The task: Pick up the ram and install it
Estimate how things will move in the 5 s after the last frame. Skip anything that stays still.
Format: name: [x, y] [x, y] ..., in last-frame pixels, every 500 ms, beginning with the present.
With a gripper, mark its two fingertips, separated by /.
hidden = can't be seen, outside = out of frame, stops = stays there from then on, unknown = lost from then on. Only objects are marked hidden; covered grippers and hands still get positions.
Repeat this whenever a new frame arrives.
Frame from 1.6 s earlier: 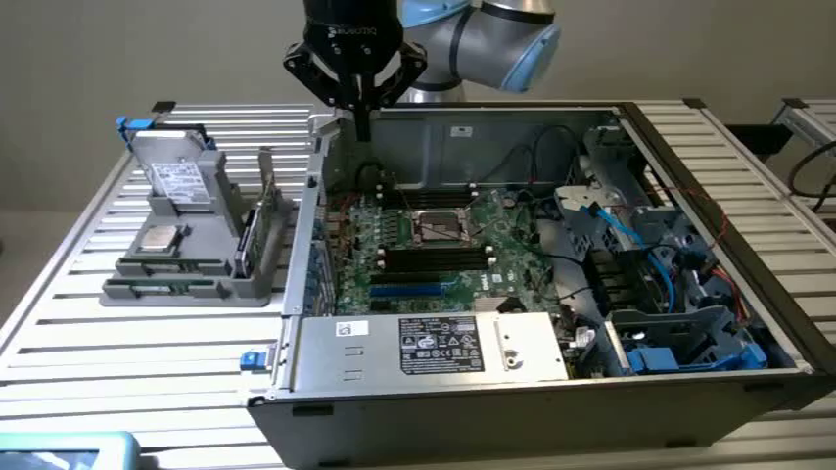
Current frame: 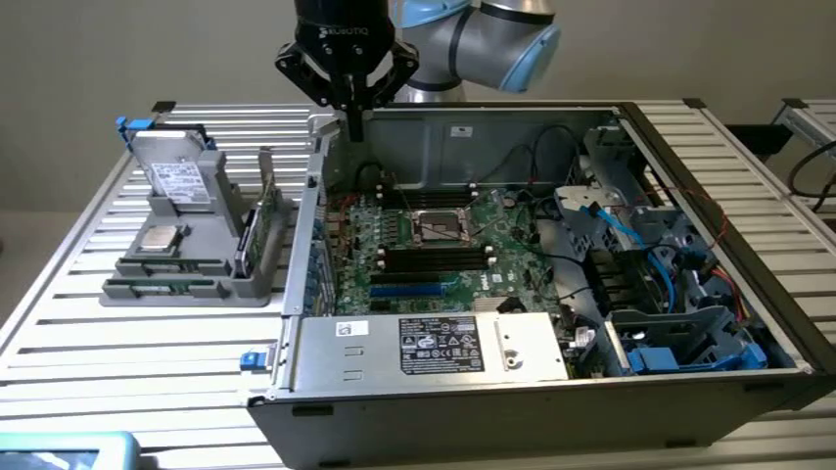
gripper: [357, 137]/[357, 137] [348, 138]/[348, 138] [339, 138]/[339, 138] [328, 140]/[327, 140] [310, 141]/[310, 141] [289, 142]/[288, 142] [267, 143]/[266, 143] [244, 144]/[244, 144] [222, 146]/[221, 146] [205, 149]/[204, 149] [197, 155]/[197, 155]

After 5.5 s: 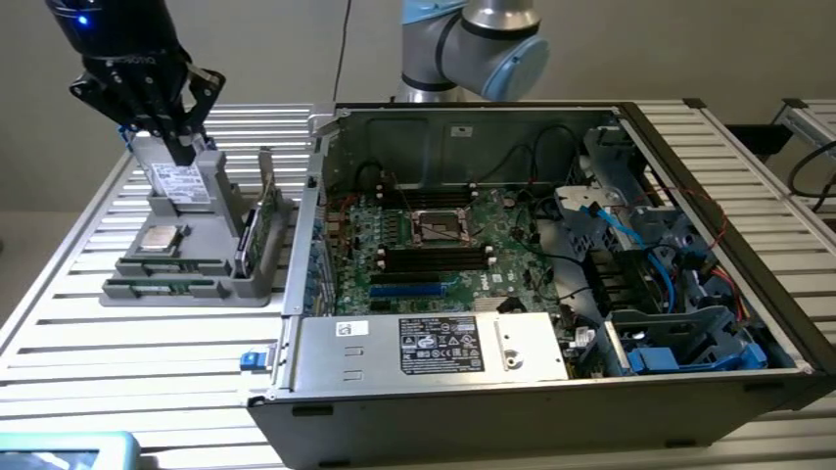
gripper: [187, 162]/[186, 162] [177, 168]/[177, 168] [173, 173]/[172, 173] [168, 177]/[167, 177] [161, 181]/[161, 181] [155, 186]/[155, 186] [155, 192]/[154, 192] stops

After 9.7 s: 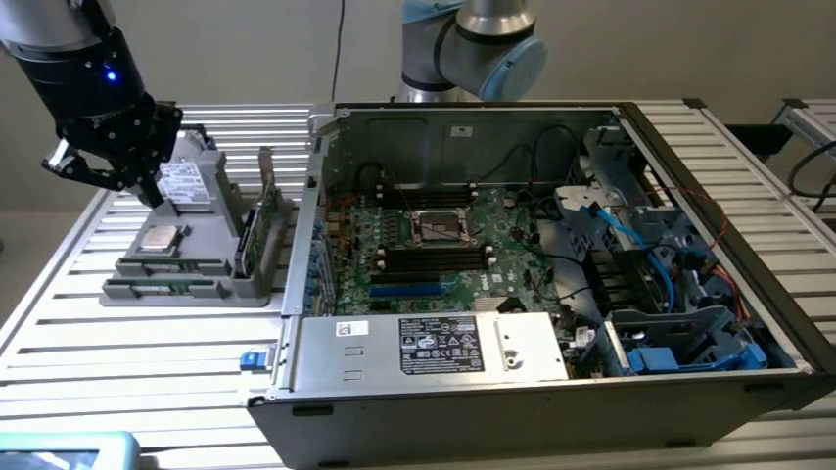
gripper: [153, 203]/[153, 204] [153, 204]/[152, 204] [152, 205]/[152, 205] [152, 205]/[152, 206] [152, 206]/[152, 206] [153, 207]/[153, 207] [155, 207]/[154, 208] [154, 207]/[153, 208] [147, 203]/[139, 216] [142, 206]/[131, 223] [146, 212]/[136, 229]

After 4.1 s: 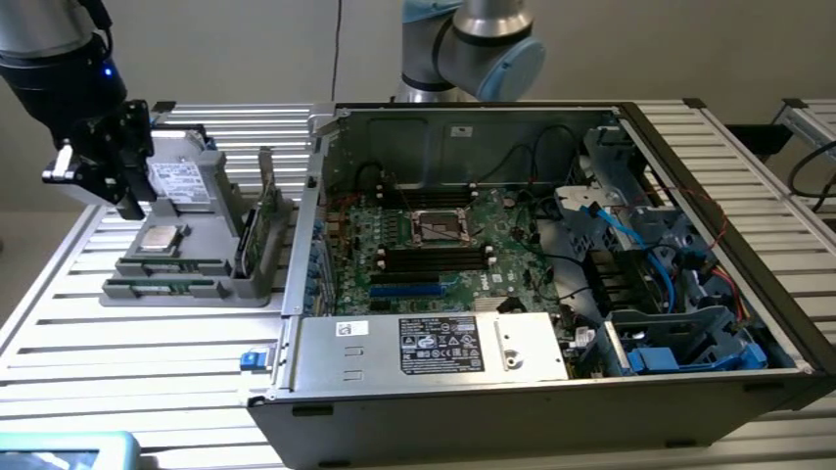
gripper: [145, 204]/[137, 217] [143, 207]/[132, 224] [148, 213]/[137, 230] [153, 218]/[142, 235] [156, 224]/[146, 241] [159, 229]/[149, 246] [162, 234]/[152, 251] [165, 240]/[155, 257] [167, 246]/[158, 263] [170, 251]/[161, 268] [173, 257]/[164, 274]

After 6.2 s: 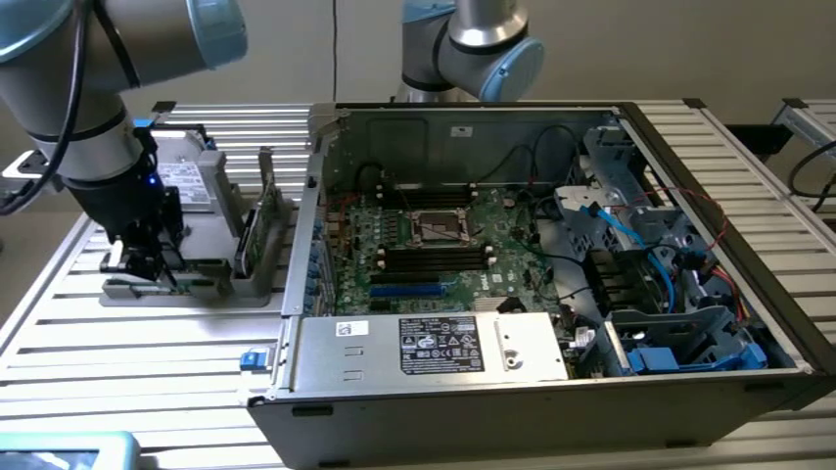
green RAM stick: [161, 286] [161, 286] [161, 286] [161, 286] [161, 285] [157, 278] [150, 268] [143, 258] [134, 248] [126, 239] [119, 230]
gripper: [177, 269]/[169, 286] [179, 272]/[171, 289] [181, 275]/[172, 292] [180, 278]/[173, 291] [176, 284]/[175, 286] [171, 274]/[169, 277] [163, 264]/[162, 266] [155, 254]/[154, 257] [151, 247]/[149, 249] [143, 237]/[142, 239] [135, 227]/[134, 230]

